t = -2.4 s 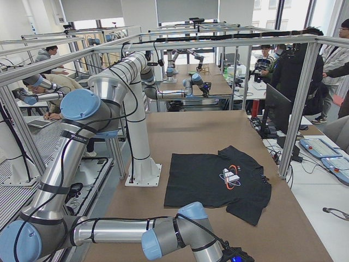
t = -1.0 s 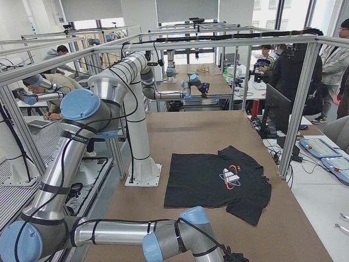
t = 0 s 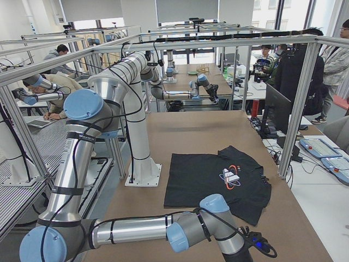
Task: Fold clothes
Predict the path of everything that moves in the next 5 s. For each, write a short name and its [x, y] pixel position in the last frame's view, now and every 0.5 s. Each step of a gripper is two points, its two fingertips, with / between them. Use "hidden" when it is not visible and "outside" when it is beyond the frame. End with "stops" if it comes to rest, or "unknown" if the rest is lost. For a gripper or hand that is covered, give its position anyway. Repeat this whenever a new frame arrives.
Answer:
right gripper: [215, 103]/[218, 102] [220, 117]/[223, 116] [226, 131]/[229, 130] [232, 144]/[234, 143] [231, 147]/[233, 145] [230, 147]/[232, 146] [230, 146]/[232, 146] [230, 151]/[232, 150] [230, 155]/[232, 154] [230, 159]/[232, 158] [231, 161]/[232, 161]

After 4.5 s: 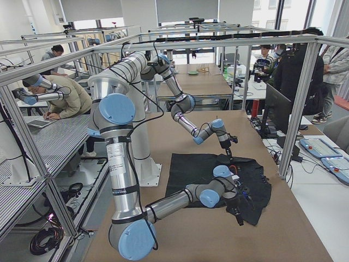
left gripper: [240, 226]/[243, 224] [244, 227]/[246, 225] [247, 227]/[250, 225] [250, 227]/[253, 226] [250, 227]/[252, 225] [252, 230]/[255, 228] [253, 231]/[257, 229] [251, 228]/[255, 227] [249, 224]/[252, 223] [249, 212]/[250, 212] [249, 191]/[251, 190]
right gripper: [230, 159]/[232, 158] [231, 161]/[232, 161] [231, 164]/[233, 163] [232, 166]/[233, 165] [231, 166]/[233, 165] [231, 167]/[232, 166] [230, 167]/[232, 167] [230, 167]/[232, 167] [230, 167]/[232, 167] [230, 165]/[232, 164] [231, 159]/[234, 158]

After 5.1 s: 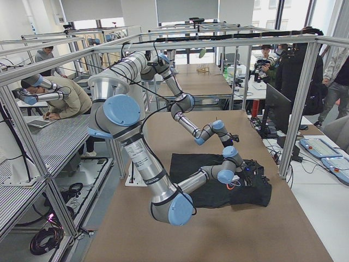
left gripper: [249, 186]/[251, 185] [245, 184]/[247, 184] [241, 183]/[244, 182] [236, 181]/[239, 180] [222, 179]/[226, 177] [204, 181]/[209, 179] [187, 183]/[191, 181] [176, 188]/[180, 187] [167, 194]/[172, 193] stops
right gripper: [231, 157]/[234, 156] [232, 157]/[235, 156] [233, 157]/[236, 156] [233, 156]/[236, 155] [226, 154]/[229, 152] [212, 153]/[215, 152] [198, 153]/[201, 152] [186, 153]/[189, 152] [175, 153]/[177, 152] stops

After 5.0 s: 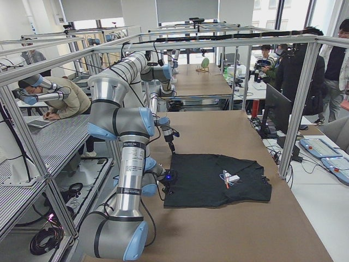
left gripper: [166, 195]/[171, 194] [164, 199]/[168, 198] [162, 204]/[166, 203] [159, 209]/[163, 208] [159, 208]/[162, 208] [159, 207]/[162, 207] [159, 206]/[162, 206] [161, 202]/[163, 201] [170, 193]/[172, 192] [182, 187]/[184, 186] [172, 179]/[174, 179]
right gripper: [172, 153]/[175, 152] [172, 154]/[175, 153] [172, 154]/[174, 153] [172, 154]/[174, 153] [172, 154]/[174, 153] [172, 153]/[174, 153] [172, 153]/[174, 152] [174, 151]/[175, 150] [181, 145]/[183, 145] [189, 140]/[191, 140] [179, 135]/[181, 135]

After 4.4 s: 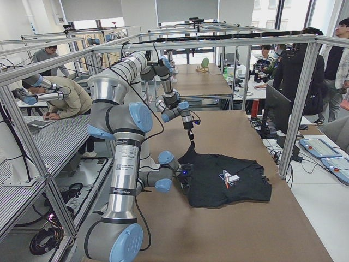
black printed T-shirt: [224, 179] [214, 176] [205, 174] [203, 174] [206, 175] [209, 177] [212, 177] [214, 176] [216, 176] stops
left gripper: [184, 188]/[186, 188] [174, 181]/[176, 180] [164, 173]/[166, 173] [168, 173]/[170, 173] [181, 178]/[182, 177] [193, 183]/[195, 182] [205, 187]/[207, 186] [215, 190]/[217, 189] [222, 193]/[224, 192] [223, 195]/[225, 194] [223, 193]/[225, 191]
right gripper: [191, 141]/[193, 141] [181, 136]/[183, 136] [170, 131]/[172, 131] [174, 130]/[176, 130] [188, 131]/[189, 130] [201, 131]/[203, 131] [213, 134]/[215, 133] [224, 137]/[226, 137] [232, 142]/[233, 141] [232, 146]/[234, 145] [230, 144]/[233, 144]

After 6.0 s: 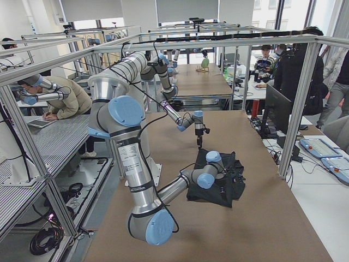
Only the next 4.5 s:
black printed T-shirt: [216, 178] [216, 178] [218, 177] [220, 175] [222, 173] [227, 172] [233, 171] [237, 171] stops
left gripper: [222, 194]/[224, 192] [222, 194]/[224, 192] [222, 196]/[224, 194] [222, 199]/[225, 197] [223, 201]/[226, 200] [223, 201]/[226, 200] [223, 201]/[225, 200] [222, 200]/[224, 199] [217, 196]/[221, 196] [212, 192]/[215, 191]
right gripper: [198, 149]/[201, 148] [198, 150]/[200, 150] [202, 149]/[204, 149] [210, 146]/[213, 146] [219, 144]/[221, 143] [231, 144]/[233, 144] [243, 145]/[245, 144] [251, 144]/[253, 144] [249, 143]/[251, 142] [247, 144]/[250, 142]

